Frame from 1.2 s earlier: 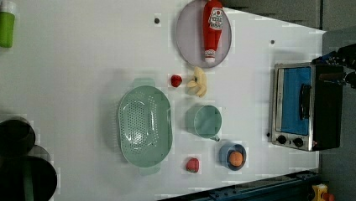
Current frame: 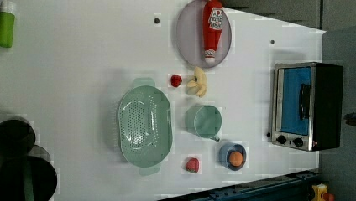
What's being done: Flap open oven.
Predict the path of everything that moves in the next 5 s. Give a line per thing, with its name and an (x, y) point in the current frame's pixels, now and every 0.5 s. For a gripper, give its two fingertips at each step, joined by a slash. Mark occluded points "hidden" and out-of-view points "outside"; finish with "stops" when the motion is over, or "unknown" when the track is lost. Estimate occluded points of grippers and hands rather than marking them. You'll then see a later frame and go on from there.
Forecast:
blue oven door: (294, 101) (294, 101) (294, 101) (294, 101) (294, 101) (294, 101) (291, 101) (287, 101) (279, 100) (270, 100) (265, 100)
black robot gripper: (347, 122)/(344, 118) (350, 120)/(348, 116) (346, 115)/(345, 112) (324, 110)/(323, 107) (309, 108)/(307, 105) (306, 109)/(303, 106) (297, 107)/(293, 105) (287, 104)/(281, 103) (275, 104)/(269, 103) (264, 104)/(258, 102) (255, 99)/(250, 96)

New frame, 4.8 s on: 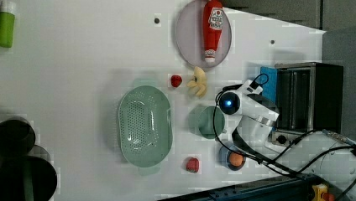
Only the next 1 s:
black robot gripper: (257, 104)/(251, 102) (253, 92)/(248, 87) (293, 83)/(289, 78)

